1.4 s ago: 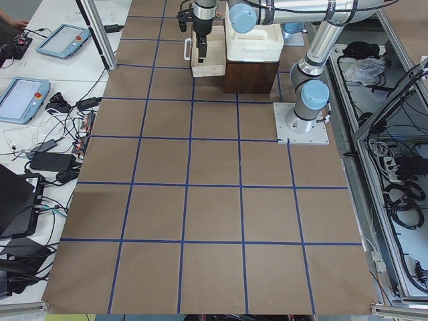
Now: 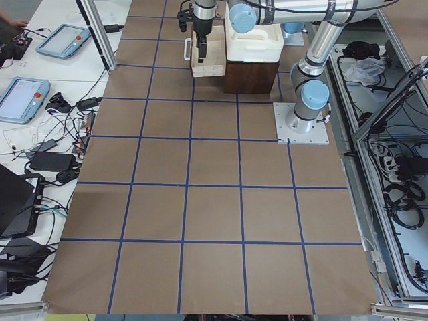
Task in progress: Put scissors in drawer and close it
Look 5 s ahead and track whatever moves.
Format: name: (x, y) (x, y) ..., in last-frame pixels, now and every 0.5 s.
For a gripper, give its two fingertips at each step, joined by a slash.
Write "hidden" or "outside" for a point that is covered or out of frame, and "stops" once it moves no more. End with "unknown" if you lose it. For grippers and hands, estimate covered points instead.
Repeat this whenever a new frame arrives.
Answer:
robot's right gripper: outside outside outside outside outside (226, 1)/outside (226, 5)/(214, 3) (224, 6)/(213, 4) stops

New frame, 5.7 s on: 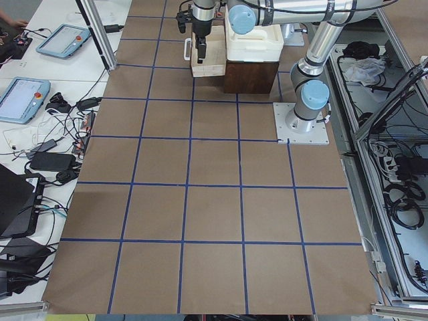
orange-handled scissors: (215, 11) hidden hidden hidden hidden hidden hidden hidden (207, 41) (208, 46) (208, 50)
robot's right gripper: (219, 7)/(215, 7) (216, 4)/(212, 3) outside outside outside outside (206, 15)/(201, 15) (208, 29)/(203, 28) (211, 41)/(205, 41) (212, 47)/(207, 47) (212, 47)/(207, 47)

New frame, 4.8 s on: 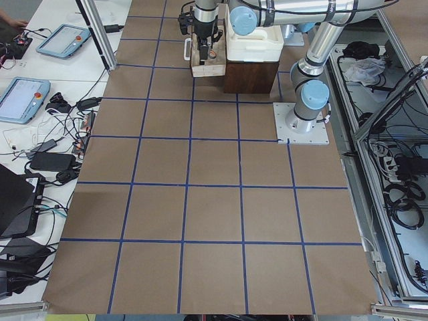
robot's left gripper: (202, 65)/(200, 51) (200, 65)/(198, 51) (198, 64)/(196, 51) (187, 62)/(186, 48) (176, 56)/(176, 43) (164, 55)/(166, 42) (160, 59)/(162, 47) (166, 67)/(169, 56) (169, 67)/(172, 56) (174, 65)/(176, 53) (178, 65)/(180, 53)
robot's right gripper: (212, 47)/(207, 47) (216, 47)/(204, 45) (217, 44)/(201, 41) (212, 30)/(196, 24) (206, 7)/outside outside outside outside outside outside outside

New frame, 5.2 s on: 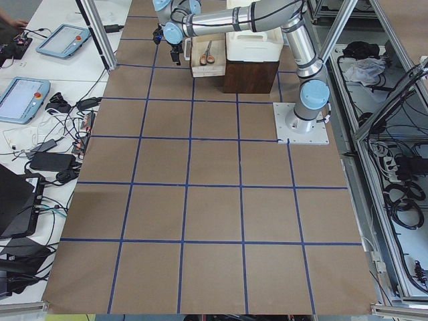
orange-handled scissors: (207, 55) (208, 55) (209, 55) (210, 55) (211, 55) (212, 55) (213, 55) (214, 55) (216, 55) (218, 55) hidden
wooden drawer with white handle: (207, 51) (208, 51) (209, 51) (210, 51) (211, 51) (212, 51) (213, 51) (214, 51) (216, 51) (218, 51) (224, 51)
robot's left gripper: (180, 65)/(182, 54) (182, 65)/(184, 54) (183, 64)/(185, 52) (184, 63)/(186, 52) (186, 63)/(188, 52) (183, 62)/(185, 50) (181, 63)/(183, 52) (185, 63)/(187, 52) (187, 61)/(189, 50) (192, 62)/(194, 51) (197, 62)/(199, 51)

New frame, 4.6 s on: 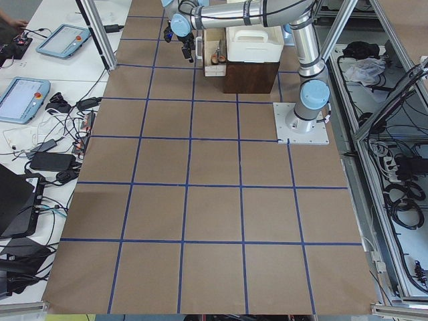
wooden drawer with white handle: (219, 51) (224, 51) (230, 51) (234, 51) (238, 51) stops
robot's left gripper: (192, 62)/(195, 51) (198, 62)/(200, 51) (205, 64)/(206, 53) (210, 63)/(212, 52) (213, 63)/(215, 52) (215, 63)/(217, 52) (217, 63)/(218, 52) (217, 61)/(219, 50) (206, 55)/(208, 45) (195, 50)/(195, 39) (202, 48)/(202, 36)

